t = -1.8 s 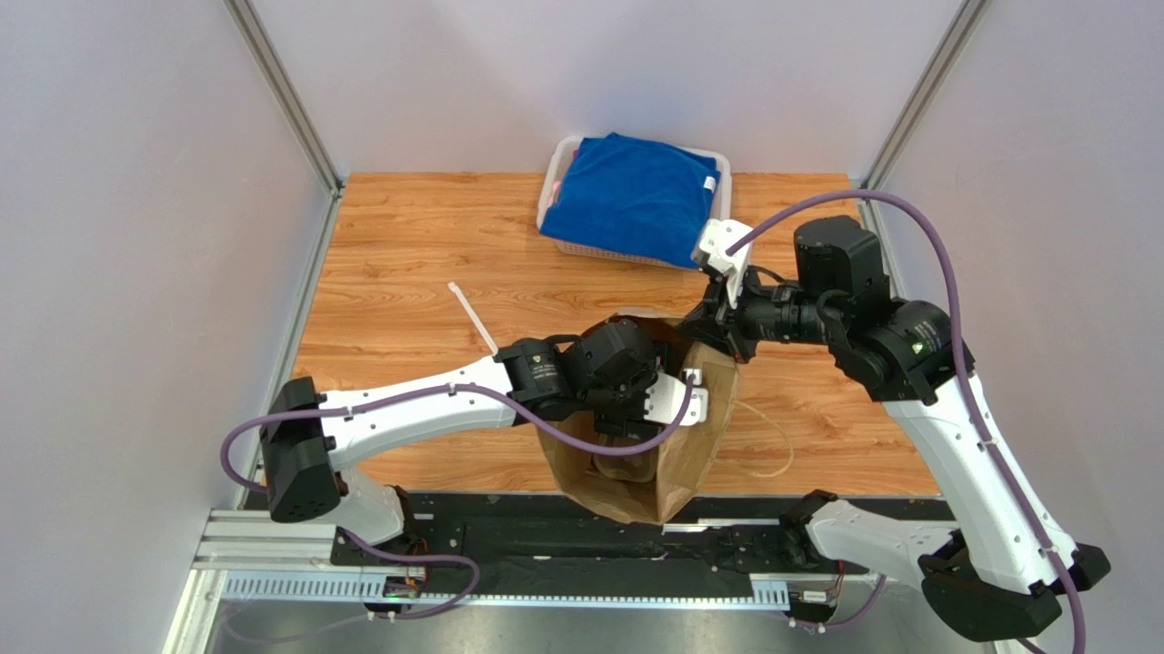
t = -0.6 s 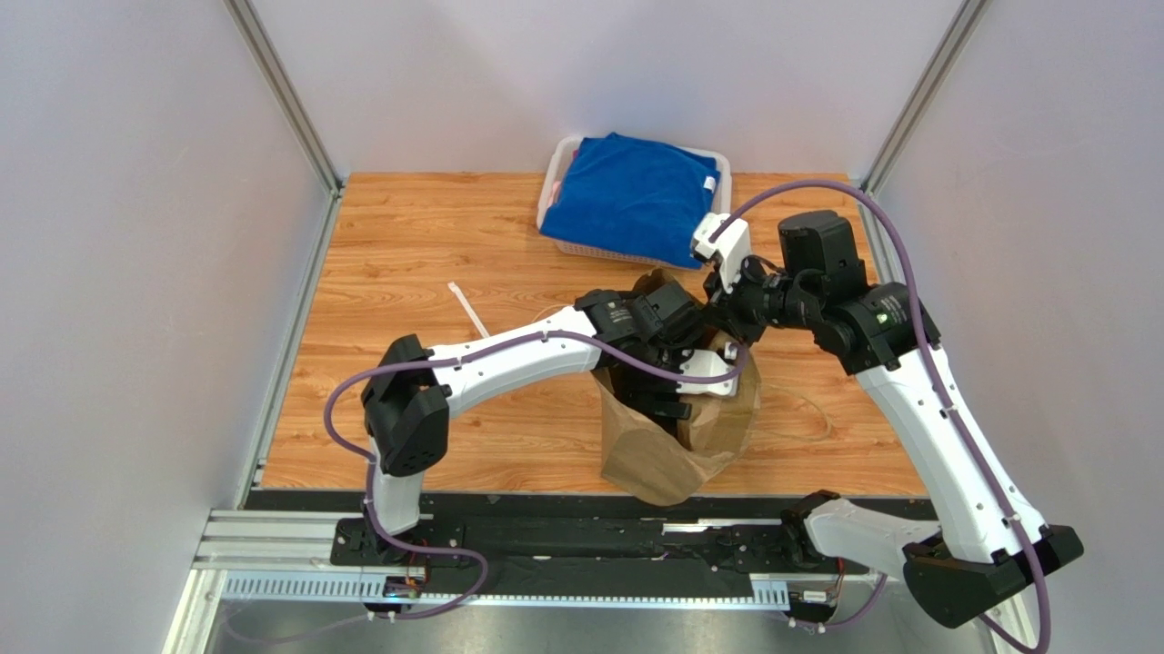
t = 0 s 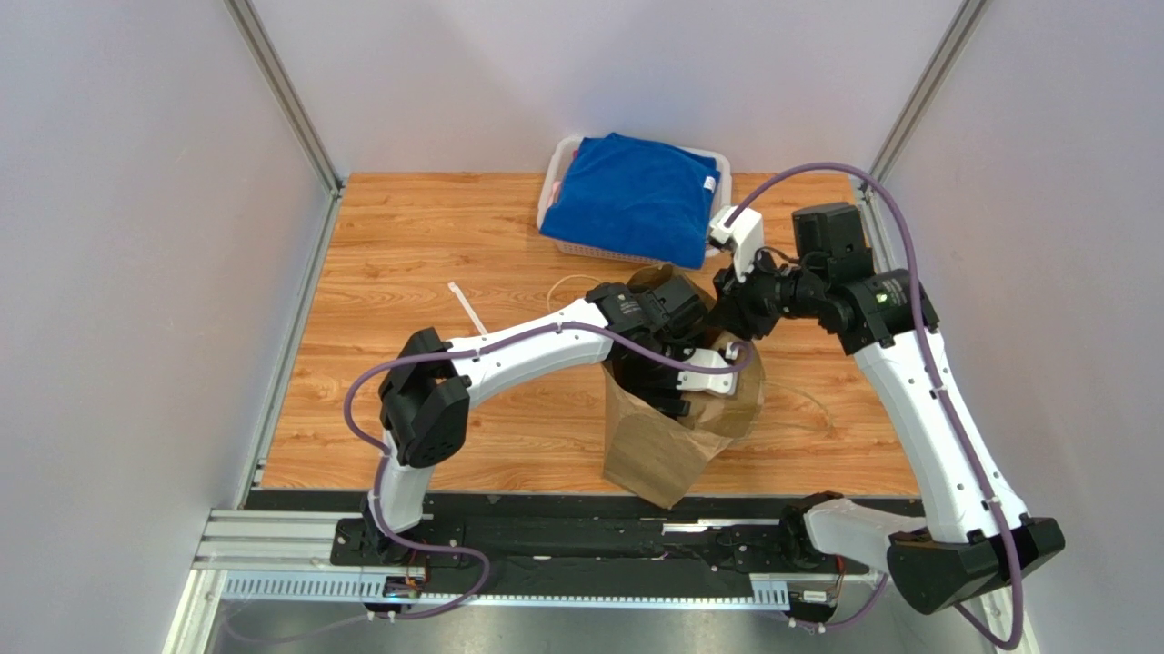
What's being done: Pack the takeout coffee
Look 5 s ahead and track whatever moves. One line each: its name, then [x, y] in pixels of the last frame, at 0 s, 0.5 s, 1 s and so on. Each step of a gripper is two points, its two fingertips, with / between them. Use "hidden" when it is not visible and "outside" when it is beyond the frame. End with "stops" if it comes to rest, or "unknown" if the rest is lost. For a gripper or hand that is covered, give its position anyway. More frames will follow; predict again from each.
brown paper bag: [678, 387] [680, 387] [680, 389] [678, 385] [680, 383] [682, 383] [682, 383] [682, 383] [692, 387] [684, 395] [646, 408]
robot's left gripper: [658, 367]/[648, 411] [655, 366]/[645, 409] [656, 367]/[644, 411] [653, 367]/[642, 410] [653, 368]/[643, 411] [661, 368]/[651, 412] [659, 368]/[648, 412] [658, 368]/[647, 411] [663, 370]/[652, 414] [660, 378]/[648, 420] [634, 387]/[609, 425]
robot's right gripper: [710, 319]/[717, 310] [732, 342]/[744, 329] [734, 352]/[751, 327] [739, 364]/[755, 346] [750, 377]/[758, 369] [761, 351]/[761, 351] [757, 358]/[773, 339] [754, 380]/[759, 375] [771, 360]/[771, 360] [778, 349]/[779, 348] [757, 336]/[790, 294]

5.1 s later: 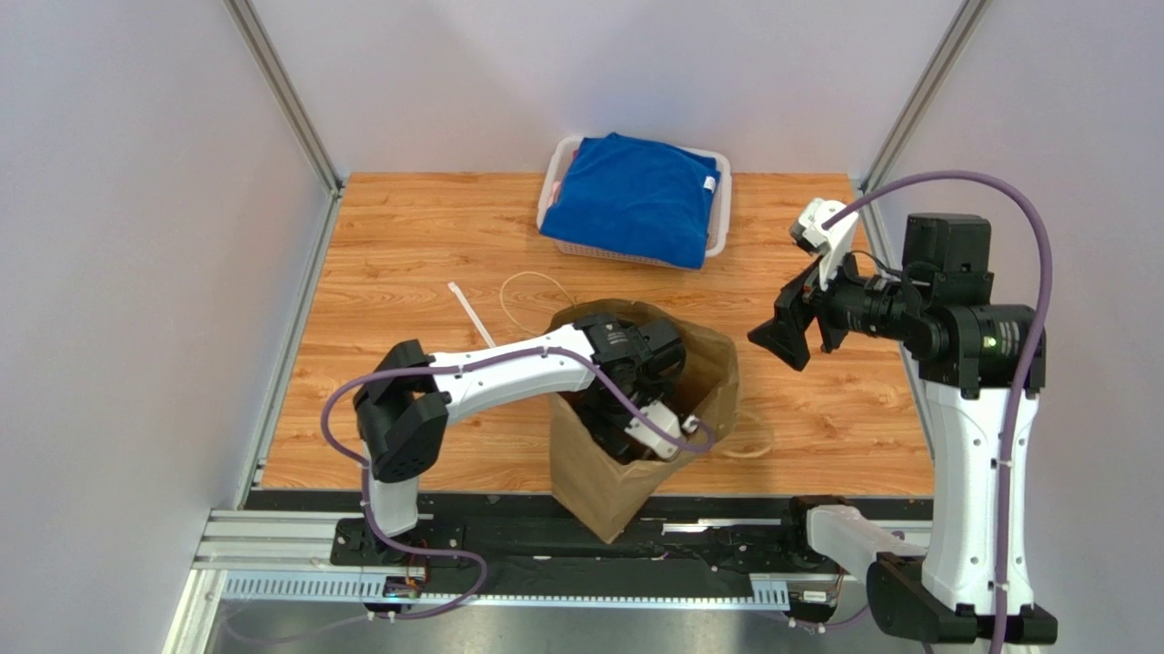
brown paper bag: [638, 411] [611, 420] [611, 420] [613, 420] [619, 420] [625, 417] [630, 416] [635, 414] [636, 411] [633, 406] [625, 401]
robot's left gripper: [620, 390]/[591, 425] [608, 393]/[569, 419] [608, 394]/[569, 419] [608, 393]/[568, 419] [606, 393]/[569, 421] [607, 382]/[580, 404] [617, 372]/[589, 395] [625, 361]/[599, 385] [626, 357]/[600, 382] [628, 348]/[596, 378] [624, 342]/[584, 374]
robot's right gripper: [752, 333]/[783, 292] [707, 357]/[721, 322] [688, 380]/[695, 351] [695, 376]/[695, 376] [700, 374]/[700, 374] [713, 390]/[713, 390] [716, 391]/[716, 391] [723, 384]/[723, 384] [726, 379]/[726, 379] [723, 369]/[723, 369] [718, 364]/[718, 364]

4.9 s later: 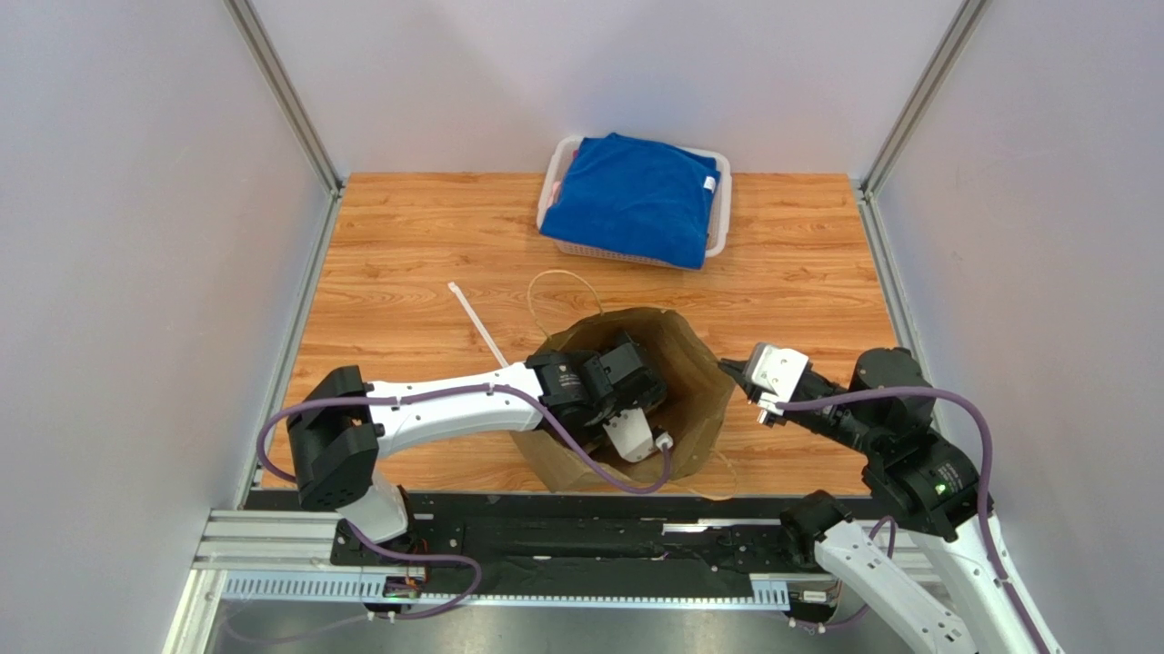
brown paper bag: [626, 401] [623, 400] [623, 399] [625, 393] [624, 383] [619, 367] [623, 363] [631, 371] stops
cardboard cup carrier: hidden hidden [609, 411] [611, 408] [607, 402] [608, 385] [611, 378] stops
robot's left gripper: [624, 342]/[585, 374] [627, 339]/[584, 368] [626, 339]/[582, 366] [651, 326]/[608, 352] [640, 323]/[609, 353] [614, 303]/[602, 335] [601, 322]/[601, 343] [611, 328]/[614, 340] [626, 344]/[628, 353] [633, 357]/[635, 365] [632, 343]/[633, 351]

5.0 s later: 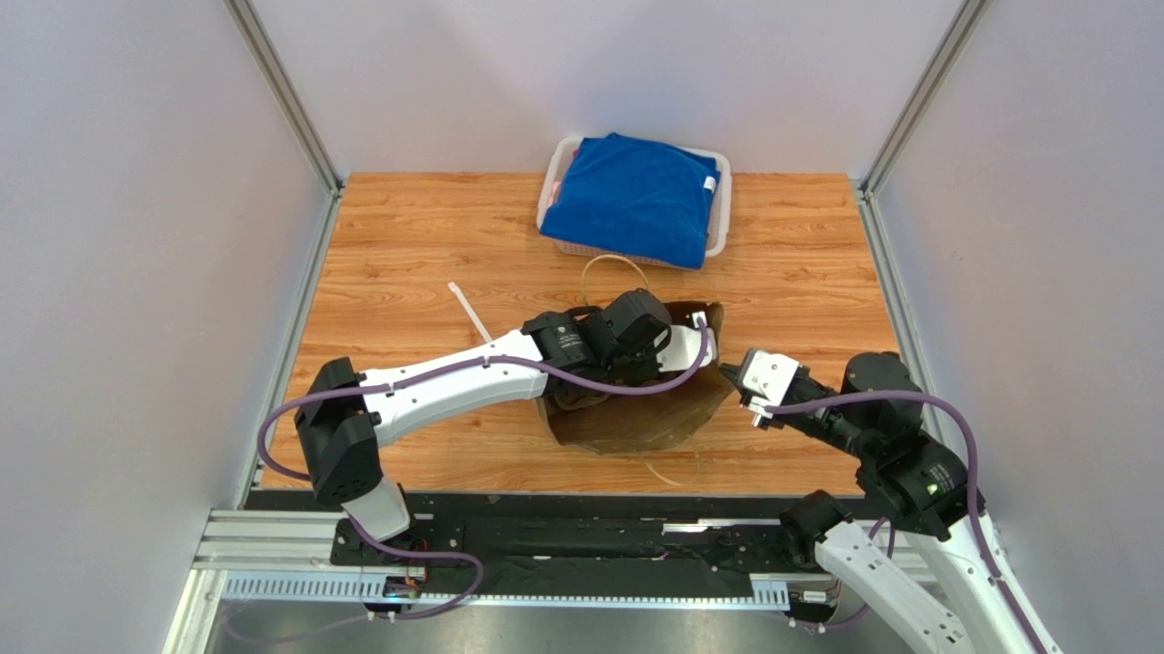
brown paper bag: [635, 378] [633, 376] [631, 371] [615, 344] [617, 338] [617, 335] [621, 331] [614, 319] [608, 309] stops
robot's left gripper: [632, 343]/[633, 351] [634, 336]/[635, 343] [636, 359]/[637, 365] [634, 372]/[634, 377] [633, 357]/[635, 369] [632, 326]/[636, 345] [618, 271]/[634, 306] [568, 215]/[602, 256] [386, 210]/[436, 212] [415, 325]/[457, 308] [462, 311]/[494, 303]
robot's right gripper: [719, 369]/[719, 369] [717, 367]/[717, 367] [716, 365]/[716, 365] [716, 364]/[716, 364] [718, 365]/[718, 365] [720, 365]/[720, 365] [716, 349]/[716, 349] [703, 314]/[703, 314] [689, 296]/[711, 273] [695, 263]/[743, 223] [717, 249]/[772, 208]

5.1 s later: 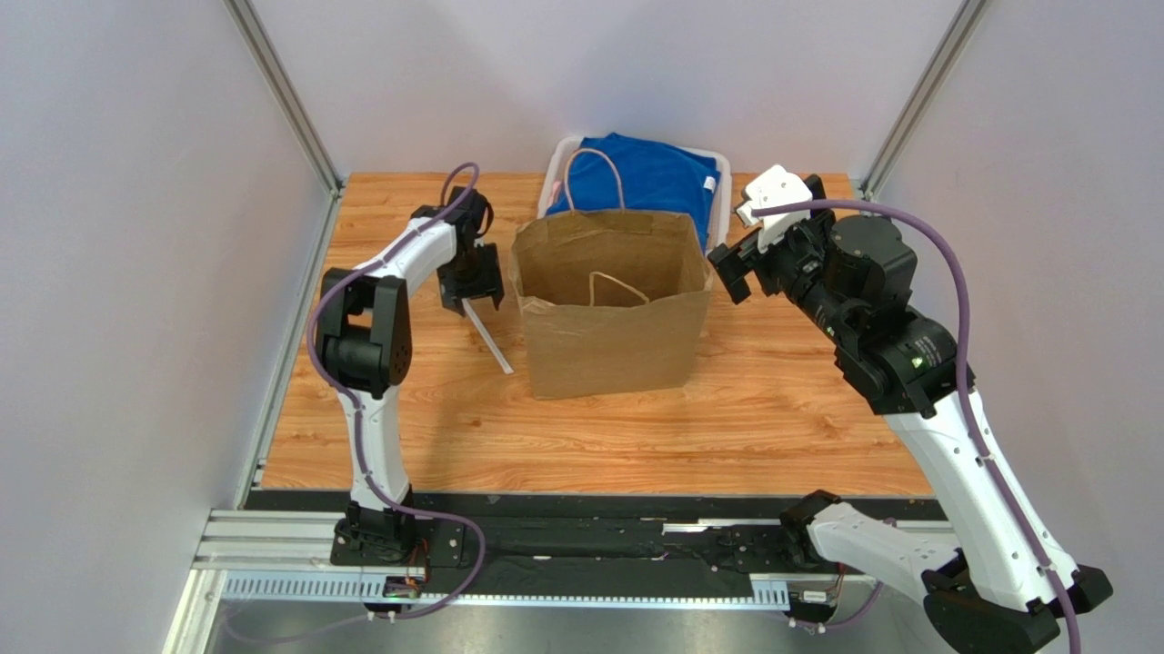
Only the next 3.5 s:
white wrapped straw: [480, 329] [473, 334] [437, 290] [546, 128] [613, 213] hidden hidden hidden
robot's left gripper: [464, 313]/[494, 306] [470, 321]/[470, 321] [434, 274]/[434, 274] [533, 115]/[533, 115] [612, 243]/[612, 243] [568, 203]/[590, 254] [375, 170]/[423, 179] [373, 322]/[418, 316]
robot's right gripper: [718, 248]/[774, 207] [725, 250]/[781, 208] [728, 253]/[785, 211] [723, 257]/[779, 214] [727, 255]/[785, 213] [733, 257]/[794, 218] [801, 245]/[873, 233] [797, 314]/[856, 318]

